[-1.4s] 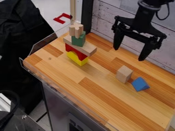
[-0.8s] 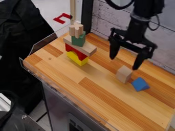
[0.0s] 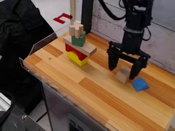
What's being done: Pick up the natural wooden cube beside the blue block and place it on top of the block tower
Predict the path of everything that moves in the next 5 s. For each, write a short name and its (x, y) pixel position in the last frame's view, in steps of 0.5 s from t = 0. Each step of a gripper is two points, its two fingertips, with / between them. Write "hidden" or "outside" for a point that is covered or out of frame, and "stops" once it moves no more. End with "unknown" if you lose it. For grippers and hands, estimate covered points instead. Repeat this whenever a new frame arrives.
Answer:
natural wooden cube: (124, 74) (124, 74) (122, 73) (123, 65) (129, 46) (117, 19) (99, 10) (85, 7) (82, 10) (80, 16) (78, 21)
black robot gripper: (111, 70)/(131, 79) (111, 72)/(130, 80) (111, 73)/(127, 80) (114, 67)/(128, 72) (119, 51)/(136, 55) (106, 24)/(126, 26) (88, 13)/(108, 15) (75, 9)/(94, 10) (72, 13)/(91, 14) (70, 18)/(89, 19) (69, 24)/(87, 24)

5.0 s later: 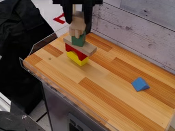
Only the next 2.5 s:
black robot gripper: (69, 24)/(87, 24) (69, 22)/(87, 22) (67, 21)/(88, 21) (72, 17)/(97, 19) (83, 11)/(110, 15) (93, 7)/(121, 13)

